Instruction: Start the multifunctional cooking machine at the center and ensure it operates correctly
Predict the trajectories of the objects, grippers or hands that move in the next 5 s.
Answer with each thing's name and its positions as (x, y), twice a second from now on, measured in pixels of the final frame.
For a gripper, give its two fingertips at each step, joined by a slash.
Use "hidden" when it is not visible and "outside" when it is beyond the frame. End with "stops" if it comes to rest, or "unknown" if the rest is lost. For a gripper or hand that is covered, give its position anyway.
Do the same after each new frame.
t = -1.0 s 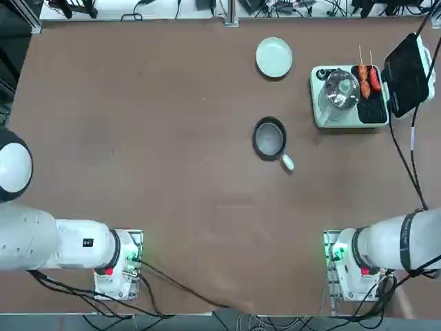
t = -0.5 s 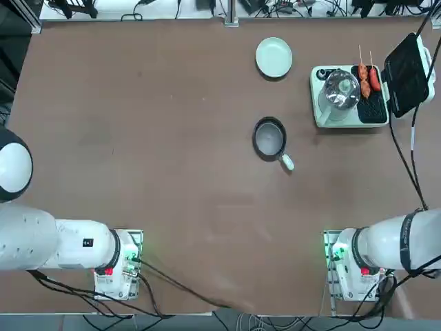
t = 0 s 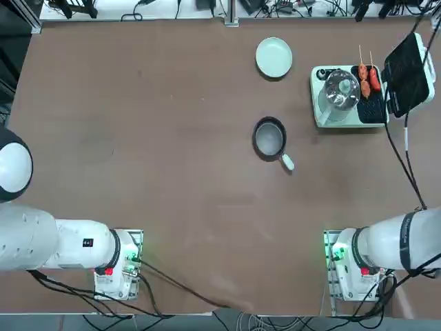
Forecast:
right gripper: (358, 21)/(382, 19) (348, 29)/(371, 27) (338, 38)/(357, 37) (324, 51)/(340, 53) (320, 62)/(334, 64) (319, 69)/(331, 72) (318, 72)/(329, 74) (318, 73)/(328, 75) stops

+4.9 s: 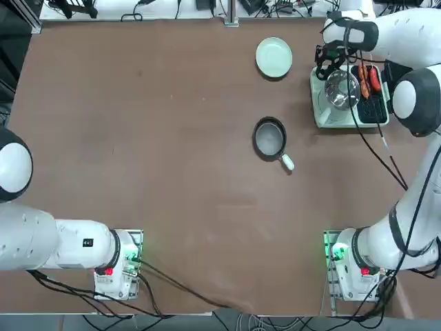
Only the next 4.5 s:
right gripper: (318, 74)/(326, 75) (318, 74)/(325, 76) (318, 73)/(323, 77) (320, 73)/(322, 77) (321, 73)/(321, 77) (322, 72)/(320, 77) (330, 54)/(327, 58) (337, 35)/(335, 39) (347, 20)/(349, 24) (362, 18)/(381, 20)

